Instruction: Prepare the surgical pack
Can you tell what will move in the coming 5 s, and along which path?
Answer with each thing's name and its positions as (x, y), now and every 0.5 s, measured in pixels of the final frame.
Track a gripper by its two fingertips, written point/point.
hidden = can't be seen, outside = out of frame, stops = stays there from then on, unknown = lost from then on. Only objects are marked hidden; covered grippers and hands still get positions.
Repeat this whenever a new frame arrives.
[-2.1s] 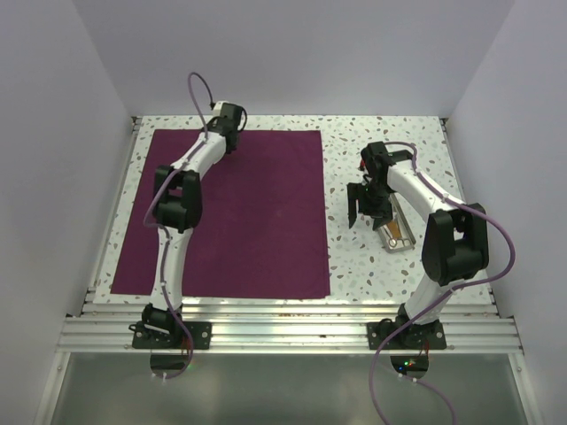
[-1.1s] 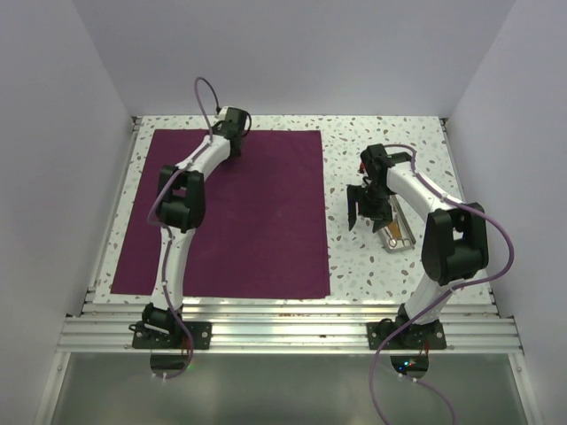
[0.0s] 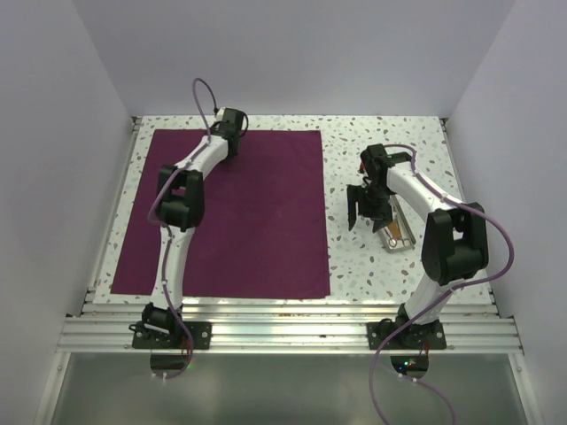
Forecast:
white gauze pad: hidden hidden (252, 174) (269, 203) (284, 219) (299, 220) (353, 210) (385, 211) (390, 224) (390, 231) (393, 235)
robot's left gripper: (219, 156)/(222, 155) (219, 151)/(219, 151) (258, 182)/(258, 182) (271, 214)/(271, 214) (278, 220)/(278, 220) (282, 224)/(284, 225) (254, 216)/(267, 220) (248, 238)/(260, 242) stops
robot's right gripper: (351, 229)/(373, 231) (342, 216)/(365, 219) (302, 200)/(321, 216) (286, 198)/(303, 218) (276, 210)/(291, 227) (283, 225)/(283, 225) (348, 206)/(348, 206) (382, 217)/(382, 217) (387, 227)/(387, 227) (383, 232)/(385, 232) (398, 224)/(416, 223)

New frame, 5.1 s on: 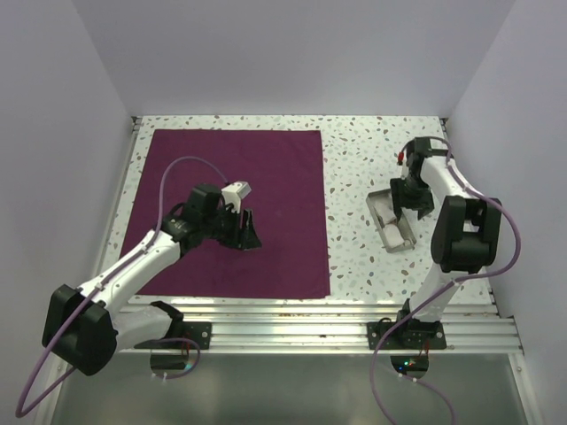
purple cloth: (229, 214) (229, 214) (229, 214) (229, 214) (229, 214) (229, 214) (229, 214) (229, 214) (230, 213) (252, 210) (268, 209)
metal instrument tray: (391, 221) (390, 220) (357, 210) (293, 200) (244, 215) (239, 219) (240, 219) (240, 219) (242, 218) (255, 213) (264, 213)
white gauze pad: (393, 236) (391, 234) (351, 224) (283, 215) (232, 229) (225, 233) (225, 233) (225, 233) (227, 231) (237, 222) (245, 219)
robot's left gripper: (249, 241)/(261, 244) (227, 225)/(243, 226) (211, 220)/(229, 220) (188, 211)/(208, 206) (174, 213)/(195, 207) (174, 219)/(195, 212) (180, 219)/(199, 214) (198, 223)/(198, 223) (204, 216)/(204, 216) (226, 199)/(226, 199) (219, 194)/(227, 192)
robot's right gripper: (399, 220)/(417, 218) (399, 219)/(404, 219) (399, 213)/(399, 213) (314, 208)/(314, 208) (258, 226)/(258, 226) (250, 230)/(251, 231) (247, 222)/(261, 227) (297, 178)/(297, 178) (302, 198)/(302, 198) (330, 214)/(330, 214) (337, 223)/(344, 224)

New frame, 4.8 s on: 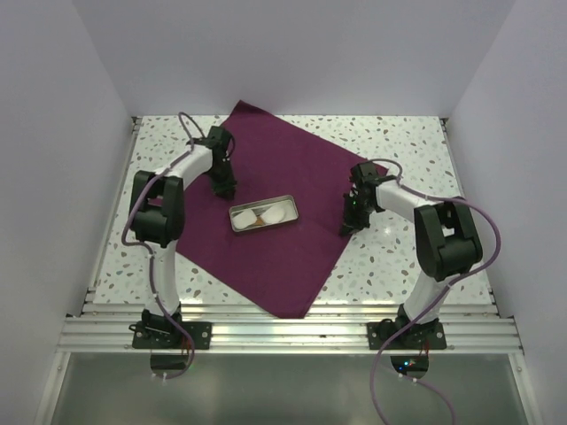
metal instrument tray: (264, 213) (264, 213) (264, 213) (264, 209) (263, 205) stops
white gauze pad: (245, 219) (245, 219) (245, 218) (245, 213) (245, 209) stops
robot's left gripper: (228, 198)/(233, 196) (206, 185)/(216, 182) (205, 207)/(216, 204) (201, 201)/(211, 199) (202, 200)/(212, 197) (205, 200)/(215, 198) (205, 202)/(217, 199) (206, 199)/(218, 196) (210, 207)/(221, 204) (213, 216)/(224, 213) (216, 212)/(227, 209)
robot's right gripper: (341, 233)/(342, 233) (296, 195)/(307, 194) (295, 212)/(303, 210) (296, 208)/(296, 208) (294, 201)/(294, 201) (292, 199)/(292, 199) (287, 198)/(301, 194) (318, 255)/(341, 254) (308, 298)/(327, 303) (294, 308)/(312, 313) (276, 294)/(276, 294)

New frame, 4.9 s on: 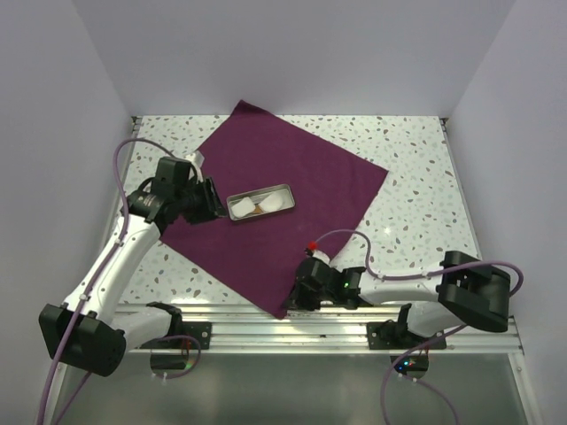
purple cloth: (268, 208) (265, 190) (264, 182) stops
robot's left gripper: (216, 216)/(227, 213) (210, 205)/(222, 202) (203, 205)/(215, 201) (207, 204)/(219, 201) (210, 201)/(222, 198) (211, 200)/(222, 197) (210, 201)/(223, 198) (215, 209)/(215, 209) (203, 228)/(203, 228) (200, 228)/(200, 228) (166, 238)/(169, 237)
robot's right gripper: (284, 306)/(285, 306) (270, 218)/(270, 218) (251, 165)/(251, 165) (255, 160)/(256, 160) (258, 160)/(260, 161) (256, 158)/(259, 160) (257, 144)/(267, 153) (330, 157)/(332, 158) (345, 198)/(345, 198) (352, 208)/(352, 208) (358, 208)/(358, 208)

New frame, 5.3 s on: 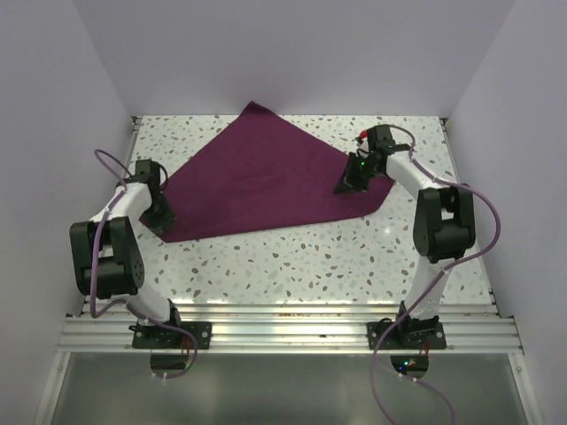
purple cloth: (267, 179) (267, 179) (267, 179) (267, 179) (269, 179) (276, 177) (283, 176) (289, 174) stops
robot's left gripper: (167, 232)/(169, 231) (130, 217)/(149, 204) (132, 223)/(150, 210) (139, 208)/(146, 203) (162, 196)/(162, 196) (230, 154)/(230, 154) (284, 161)/(284, 161) (291, 171)/(291, 171) (292, 174)/(295, 173) (266, 169)/(282, 166) (239, 188)/(255, 187)
robot's right gripper: (336, 192)/(336, 192) (330, 190)/(333, 192) (321, 202)/(324, 204) (319, 200)/(322, 202) (320, 206)/(324, 208) (322, 208)/(326, 210) (322, 208)/(326, 210) (323, 208)/(326, 210) (322, 208)/(327, 210) (355, 177)/(370, 185) (381, 177)/(397, 186)

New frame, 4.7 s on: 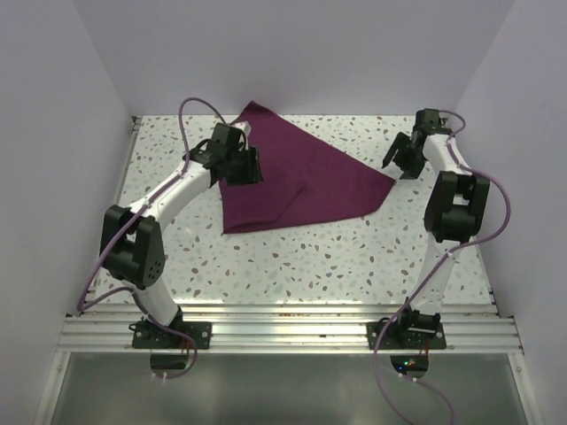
purple cloth: (289, 174) (288, 174) (280, 173) (268, 171) (263, 171) (262, 171) (262, 171) (262, 171) (262, 171) (262, 172) (261, 188)
robot's left gripper: (247, 182)/(262, 181) (230, 185)/(245, 183) (208, 192)/(224, 188) (198, 214)/(213, 208) (192, 221)/(207, 215) (189, 221)/(204, 214) (189, 211)/(204, 204) (224, 179)/(224, 179) (239, 171)/(239, 171) (237, 178)/(237, 178) (234, 196)/(234, 196)
robot's right gripper: (382, 168)/(399, 178) (379, 178)/(393, 185) (374, 171)/(374, 171) (264, 152)/(264, 152) (238, 176)/(238, 176) (232, 179)/(232, 179) (222, 183)/(234, 184) (296, 151)/(296, 151) (274, 163)/(274, 163) (284, 169)/(284, 169) (289, 186)/(289, 186)

